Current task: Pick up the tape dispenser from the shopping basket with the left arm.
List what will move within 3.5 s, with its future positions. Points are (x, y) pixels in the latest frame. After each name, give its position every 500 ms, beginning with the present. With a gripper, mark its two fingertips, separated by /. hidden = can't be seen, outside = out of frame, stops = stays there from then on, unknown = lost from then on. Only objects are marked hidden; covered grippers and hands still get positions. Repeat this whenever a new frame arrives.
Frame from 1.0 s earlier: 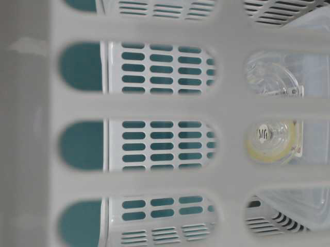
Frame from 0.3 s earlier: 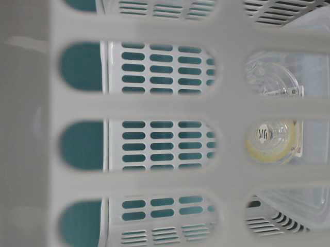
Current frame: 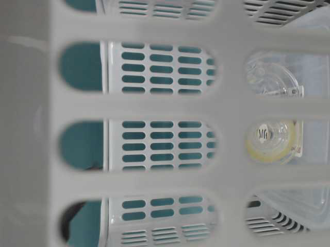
clear tape dispenser with yellowish tape: (272, 114) (272, 114) (271, 114) (191, 111) (144, 109) hidden hidden hidden
black robot gripper: (98, 174)/(100, 167) (162, 156)/(158, 147) (263, 131)/(267, 133) (189, 131)/(194, 133) (146, 131)/(152, 134) outside outside outside

